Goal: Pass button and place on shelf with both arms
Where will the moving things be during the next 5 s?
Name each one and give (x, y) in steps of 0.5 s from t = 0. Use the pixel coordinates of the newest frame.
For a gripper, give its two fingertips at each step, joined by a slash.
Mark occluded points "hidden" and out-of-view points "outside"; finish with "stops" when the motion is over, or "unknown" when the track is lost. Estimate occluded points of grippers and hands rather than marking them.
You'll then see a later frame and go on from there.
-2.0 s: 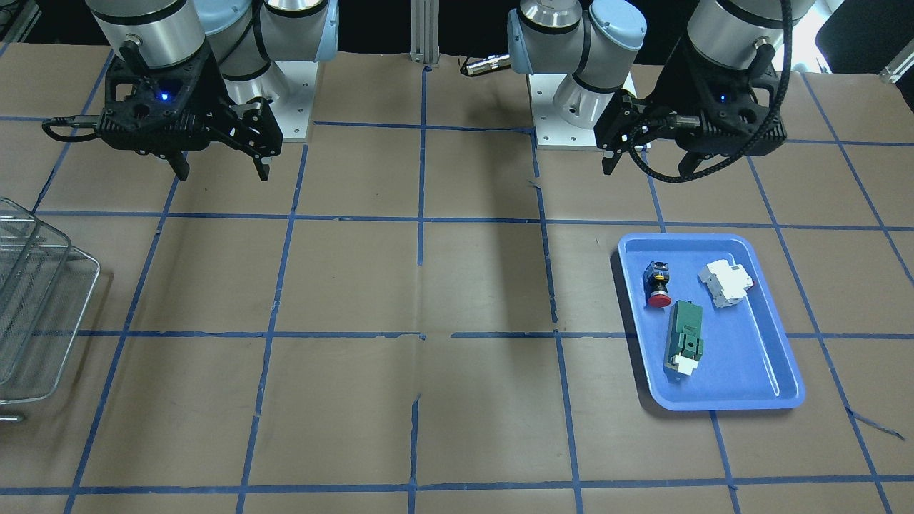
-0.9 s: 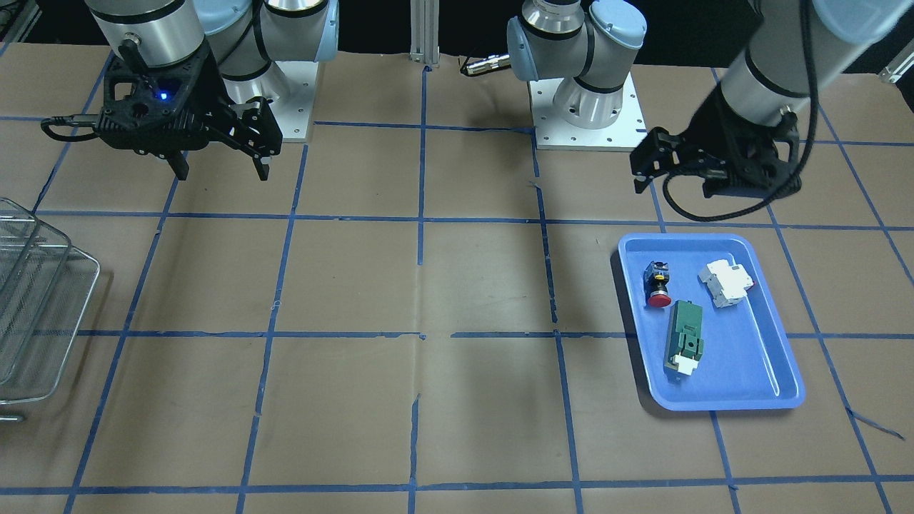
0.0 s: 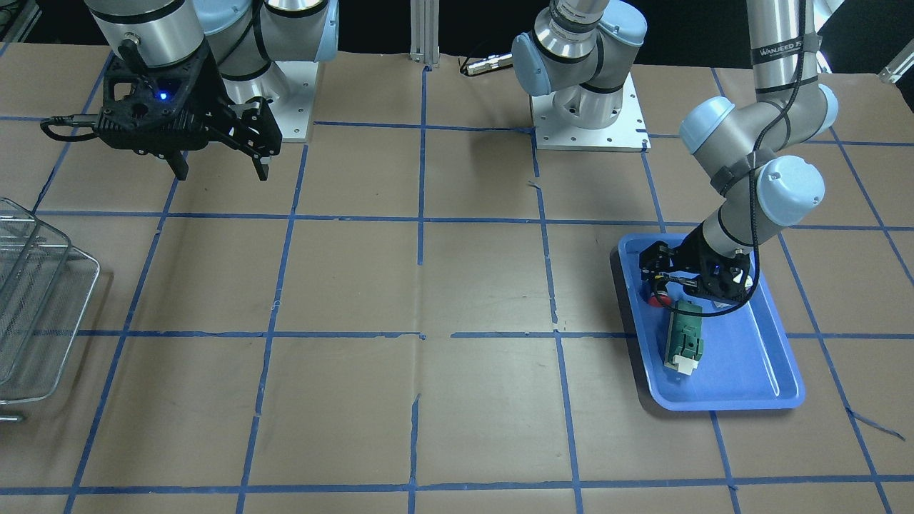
red push button: (657, 284) (657, 284) (648, 275) (617, 242) (586, 208) (515, 184) (444, 160) (422, 159) (405, 160) stops
robot's left gripper: (689, 286)/(643, 277) (677, 281)/(634, 270) (667, 281)/(646, 276) (669, 265)/(652, 260) (599, 209)/(581, 198) (492, 169)/(481, 153) (461, 170)/(457, 153) (430, 162)/(429, 146) (417, 172)/(414, 155) stops
robot's right gripper: (261, 176)/(188, 175) (261, 176)/(188, 175) (261, 176)/(188, 175) (261, 176)/(188, 175) (261, 176)/(187, 175) (260, 176)/(187, 175) (260, 176)/(187, 175) (229, 164)/(158, 163) (250, 122)/(204, 135) (310, 112)/(285, 144) (341, 122)/(327, 158)

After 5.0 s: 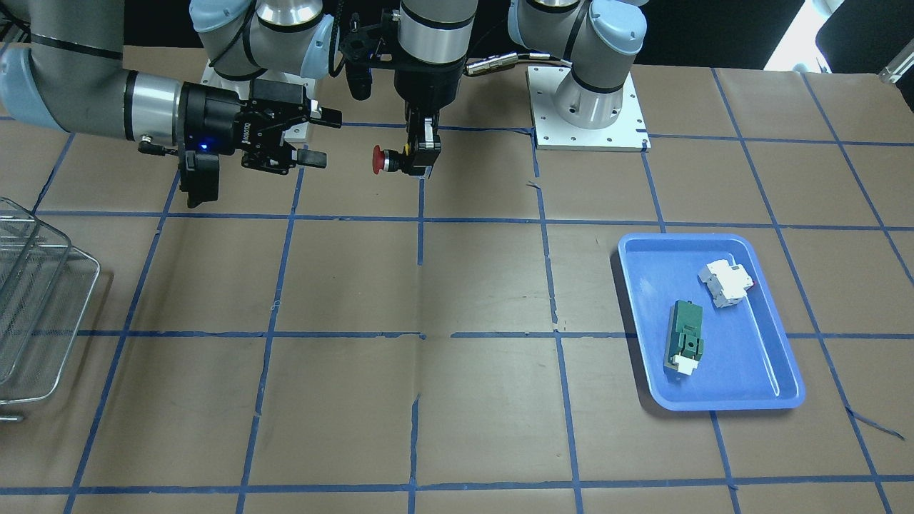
red push button: (400, 160) (400, 160) (400, 160) (400, 160) (400, 160) (400, 160) (400, 160) (398, 160) (331, 175) (215, 201) (99, 227)
robot's left gripper: (416, 173)/(413, 156) (415, 173)/(412, 156) (415, 173)/(412, 156) (414, 171)/(412, 155) (415, 171)/(412, 155) (415, 172)/(412, 155) (415, 171)/(412, 155) (416, 173)/(413, 155) (422, 181)/(412, 136) (443, 169)/(428, 123) (534, 166)/(493, 123)
robot's right gripper: (341, 122)/(327, 158) (347, 121)/(334, 157) (367, 121)/(352, 156) (371, 135)/(356, 169) (381, 137)/(366, 171) (386, 137)/(371, 170) (389, 147)/(381, 163) (388, 147)/(380, 163) (383, 148)/(376, 164) (288, 169)/(273, 184) (108, 212)/(78, 219)

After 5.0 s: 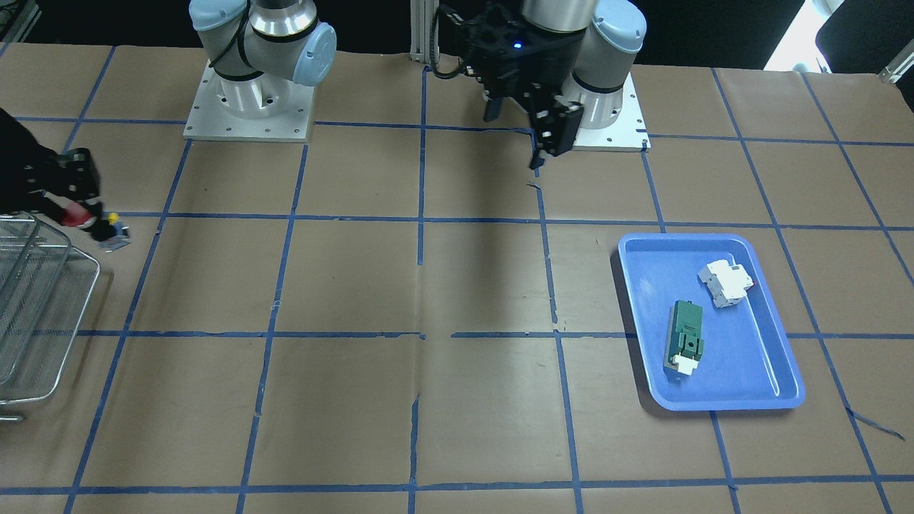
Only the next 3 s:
robot's left gripper: (534, 166)/(493, 123) (654, 173)/(590, 144) (669, 154)/(602, 145) (667, 151)/(601, 148) (678, 158)/(610, 155) (677, 164)/(607, 159) (673, 174)/(603, 166)
robot's right gripper: (108, 212)/(78, 219) outside outside outside outside (120, 154)/(33, 164) (257, 157)/(178, 159)

